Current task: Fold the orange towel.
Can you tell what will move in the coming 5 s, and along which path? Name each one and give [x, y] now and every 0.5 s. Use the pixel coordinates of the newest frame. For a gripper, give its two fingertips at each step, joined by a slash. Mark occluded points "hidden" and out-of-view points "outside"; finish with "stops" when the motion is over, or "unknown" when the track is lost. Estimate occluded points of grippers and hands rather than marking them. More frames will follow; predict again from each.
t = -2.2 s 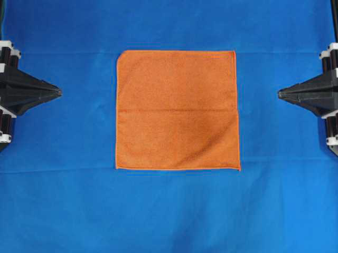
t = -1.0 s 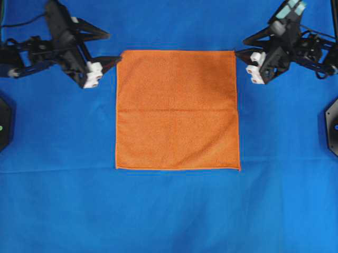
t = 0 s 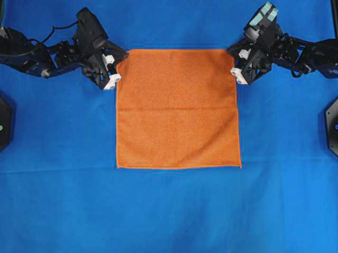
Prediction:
orange towel: [177, 109] [177, 109] [177, 120] [177, 134] [177, 137] stops
robot's left gripper: [128, 52]/[129, 54] [129, 49]/[130, 51] [125, 78]/[126, 81] [116, 123]/[116, 126] [119, 150]/[119, 152] [124, 154]/[124, 157] [120, 136]/[120, 167] [111, 116]/[112, 147] [120, 106]/[126, 134] [124, 99]/[130, 123] [125, 113]/[126, 115]
robot's right gripper: [225, 55]/[230, 49] [229, 56]/[233, 49] [232, 75]/[235, 66] [240, 116]/[242, 107] [242, 143]/[243, 133] [240, 152]/[241, 140] [238, 161]/[239, 131] [243, 140]/[246, 109] [232, 127]/[239, 100] [229, 123]/[237, 97] [230, 119]/[232, 110]

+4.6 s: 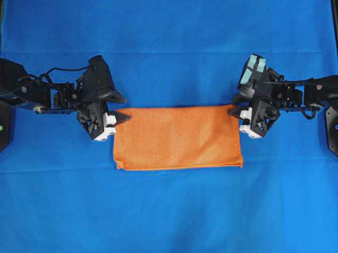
orange towel: [177, 138] [176, 139] [176, 128] [179, 113] [185, 106] [195, 97] [206, 102] [216, 103] [201, 106] [194, 108] [189, 108]
robot's left gripper: [124, 101]/[130, 120] [125, 113]/[126, 115] [124, 109]/[124, 111] [115, 98]/[116, 100] [137, 126]/[137, 129] [187, 153]/[187, 155] [220, 152]/[220, 155] [232, 151]/[232, 153] [186, 150]/[186, 153] [181, 151]/[181, 155] [181, 145]/[182, 165]
robot's right gripper: [229, 121]/[236, 99] [230, 119]/[232, 110] [232, 111]/[234, 101] [247, 97]/[250, 86] [232, 69]/[236, 59] [189, 32]/[193, 21] [199, 34]/[203, 24] [215, 40]/[220, 30] [181, 45]/[185, 35] [180, 47]/[183, 37] [175, 65]/[182, 35]

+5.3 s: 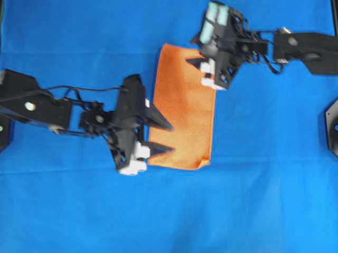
orange towel: [184, 108] [184, 108] [184, 108] [184, 107] [183, 106] [183, 105] [183, 105] [183, 98] [183, 104] [182, 113] [182, 122]
robot's left gripper: [173, 127]/[174, 150] [140, 67]/[145, 96] [117, 56]/[122, 84] [148, 28]/[161, 55] [163, 31]/[176, 54] [170, 42]/[174, 48] [168, 48]/[169, 50] [168, 34]/[169, 36] [165, 48]/[166, 51] [163, 92]/[164, 95] [161, 122]/[162, 125]
robot's right gripper: [184, 67]/[191, 36] [220, 84]/[226, 51] [234, 94]/[238, 62] [213, 62]/[225, 34] [205, 64]/[217, 41] [204, 59]/[208, 49] [202, 59]/[207, 50] [203, 47]/[207, 38] [202, 60]/[206, 50] [203, 103]/[205, 92] [205, 127]/[206, 116]

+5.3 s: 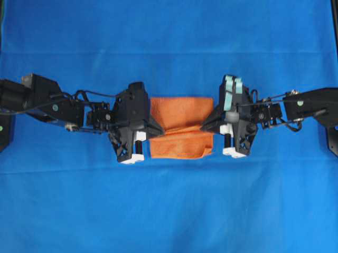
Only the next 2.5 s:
robot's left gripper: [161, 130]/[162, 133] [164, 132]/[164, 135] [160, 121]/[161, 147] [141, 107]/[141, 137] [85, 91]/[81, 125] [57, 94]/[53, 127]
robot's right gripper: [204, 132]/[205, 121] [203, 135]/[204, 123] [198, 144]/[200, 114] [223, 132]/[225, 96] [274, 126]/[273, 88] [284, 130]/[282, 94]

